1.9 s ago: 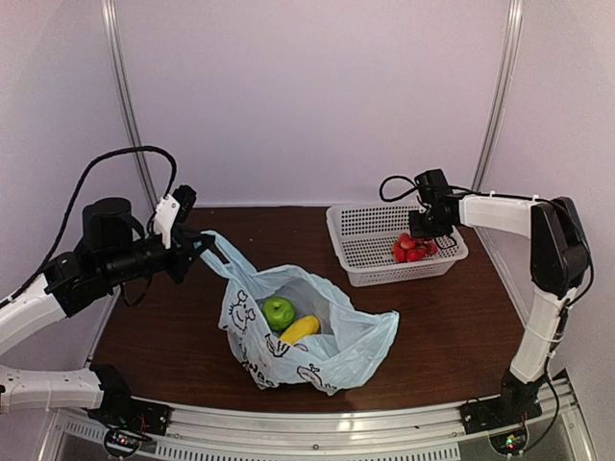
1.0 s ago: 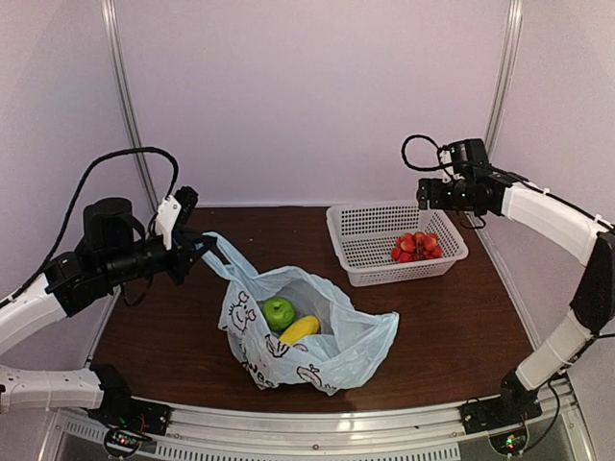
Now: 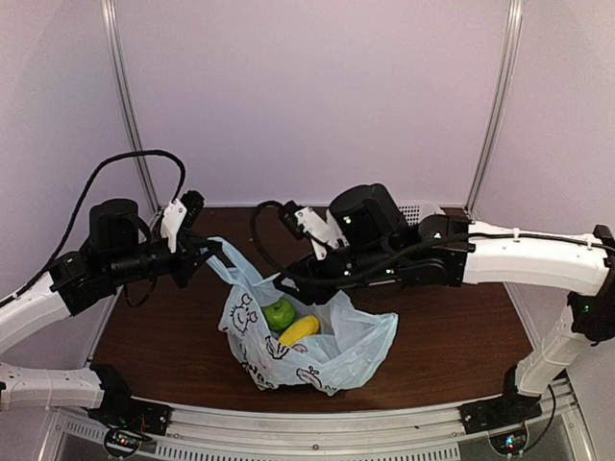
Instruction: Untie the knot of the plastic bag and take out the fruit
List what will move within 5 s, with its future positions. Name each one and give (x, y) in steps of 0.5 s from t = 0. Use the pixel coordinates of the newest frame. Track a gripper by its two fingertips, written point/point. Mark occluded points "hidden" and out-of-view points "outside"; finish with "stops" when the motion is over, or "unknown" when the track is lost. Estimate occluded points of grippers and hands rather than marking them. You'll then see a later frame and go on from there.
oblong yellow fruit: (299, 330) hidden hidden (295, 336) (296, 339) hidden (293, 342) hidden hidden (311, 334) (309, 335)
robot's right gripper: (275, 283)/(291, 273) (251, 346)/(264, 333) (226, 381)/(242, 359) (267, 323)/(291, 303) (286, 348)/(303, 330) (284, 351)/(296, 334) (283, 337)/(302, 317) (277, 340)/(303, 316) (281, 337)/(304, 318) (285, 312)/(291, 308) (276, 284)/(283, 280)

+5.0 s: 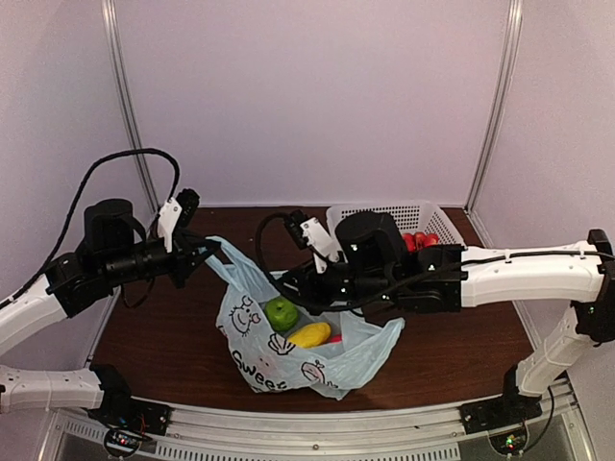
light blue plastic bag: (301, 327) (293, 347) (290, 352) (301, 345) (300, 344) (299, 342) (299, 342) (302, 327) (306, 302) (301, 305) (295, 311)
green-yellow mango: hidden (270, 363) (268, 352) (267, 344) (263, 344) (262, 342) (265, 339) hidden hidden hidden hidden
green apple: (281, 313) (282, 320) (288, 319) (284, 320) (285, 327) (286, 326) (285, 320) hidden hidden hidden hidden
oblong yellow fruit: (308, 335) hidden (295, 347) (296, 344) hidden hidden (313, 333) hidden hidden hidden hidden
pinkish-red fruit: (334, 345) hidden hidden hidden hidden hidden (354, 363) (349, 364) (340, 367) (337, 367) (334, 368)
robot's left gripper: (219, 244)/(219, 244) (197, 257)/(216, 267) (215, 312)/(235, 312) (224, 334)/(251, 332) (229, 335)/(236, 334) (232, 330)/(233, 330) (236, 328)/(236, 328) (248, 316)/(248, 316) (265, 249)/(265, 249) (260, 234)/(265, 236) (221, 250)/(244, 250)
robot's right gripper: (276, 284)/(283, 280) (268, 380)/(277, 368) (273, 376)/(291, 356) (284, 343)/(319, 317) (293, 336)/(327, 313) (299, 330)/(320, 317) (303, 319)/(310, 314) (287, 291)/(294, 286) (283, 286)/(292, 281) (273, 290)/(293, 278) (286, 293)/(314, 276)

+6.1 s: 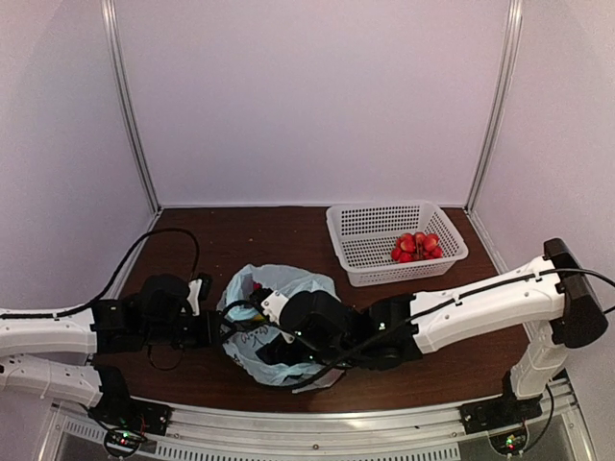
light blue plastic bag: (283, 327) (283, 329) (282, 326) (281, 327) (281, 327) (283, 322) (288, 316) stops
green-yellow mango: (259, 321) hidden hidden hidden hidden (262, 291) (284, 302) (325, 269) (345, 255) (351, 257) (358, 259)
robot's left gripper: (230, 329)/(235, 328) (230, 329)/(230, 329) (229, 329)/(229, 329) (229, 329)/(229, 329) (228, 328)/(228, 328) (232, 320)/(232, 320) (242, 311)/(242, 311) (243, 306)/(243, 306) stops
robot's right gripper: (258, 354)/(283, 331) (248, 318)/(278, 299) (246, 312)/(280, 295) (246, 318)/(272, 305) (248, 316)/(269, 306) (252, 291)/(275, 278) (277, 318)/(297, 301) (318, 279)/(339, 265) (384, 226)/(407, 224) (383, 238)/(403, 236) (377, 238)/(407, 236)

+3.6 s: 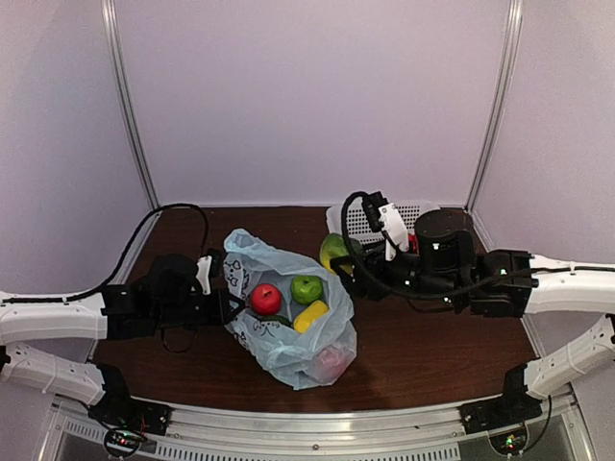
light blue plastic bag: (289, 311) (289, 312) (288, 312) (288, 312) (292, 309) (293, 313) (291, 322) (288, 324) (286, 322) stops
green-yellow mango: (340, 254) (347, 256) (353, 258) (359, 258) (359, 256) hidden (362, 256) stops
robot's left gripper: (243, 304)/(243, 304) (242, 303)/(242, 303) (241, 305)/(241, 305) (241, 305)/(241, 305) (244, 299)/(244, 299) (246, 307)/(246, 307) (246, 318)/(246, 318) (239, 323)/(239, 323) stops
robot's right gripper: (333, 262)/(356, 252) (388, 229)/(409, 227) (380, 240)/(405, 237) (377, 236)/(407, 234) (364, 221)/(394, 213) (306, 307)/(326, 284) (269, 323)/(290, 304) (264, 315)/(288, 300) (257, 309)/(289, 293) (259, 301)/(288, 287) (257, 299)/(280, 287)

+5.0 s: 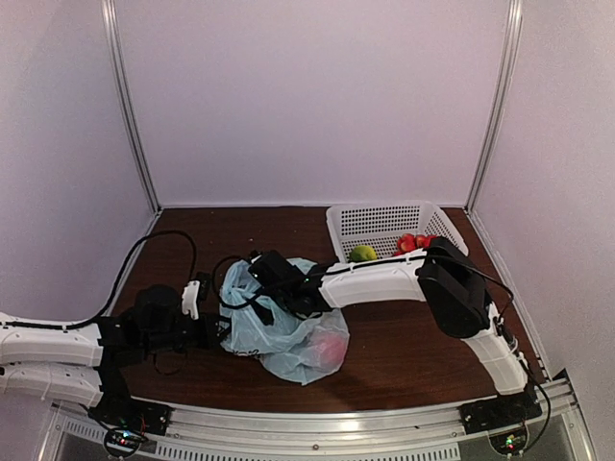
red apple: hidden hidden (301, 273) (343, 230) (384, 229) (391, 251) (386, 260) (386, 261) hidden hidden hidden
robot's right gripper: (257, 300)/(280, 287) (261, 286)/(286, 270) (274, 290)/(296, 274) (325, 226)/(352, 216) (374, 229)/(399, 224) (376, 249)/(399, 244) (374, 251)/(404, 245) (376, 242)/(406, 236) (322, 258)/(344, 243) (265, 314)/(283, 295) (256, 313)/(277, 297)

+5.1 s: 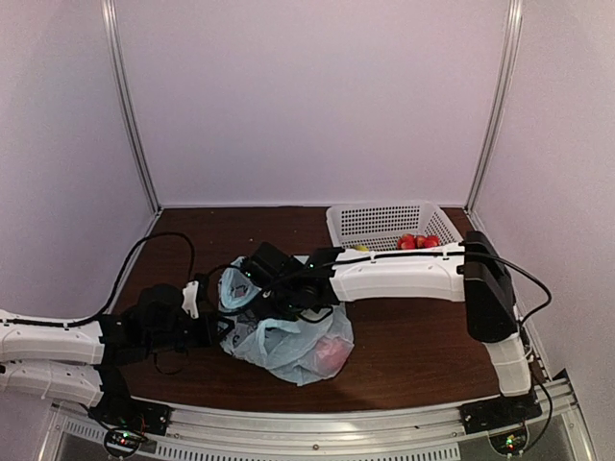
dark green avocado: hidden hidden hidden hidden hidden hidden (293, 248) (332, 237) (372, 227) (373, 236) (374, 240)
robot's left gripper: (233, 323)/(233, 323) (232, 324)/(232, 324) (233, 324)/(233, 324) (233, 324)/(233, 324) (233, 324)/(233, 324) (233, 323)/(233, 323) (234, 325)/(234, 325) (233, 322)/(233, 322) (231, 320)/(231, 320) (232, 318)/(232, 318) (222, 315)/(238, 313)
robot's right gripper: (260, 313)/(281, 297) (266, 315)/(294, 296) (267, 330)/(295, 313) (269, 326)/(289, 315) (264, 304)/(286, 293) (248, 295)/(266, 284) (280, 242)/(298, 230) (367, 220)/(388, 218) (365, 227)/(384, 225) (357, 231)/(384, 227) (366, 213)/(394, 210)

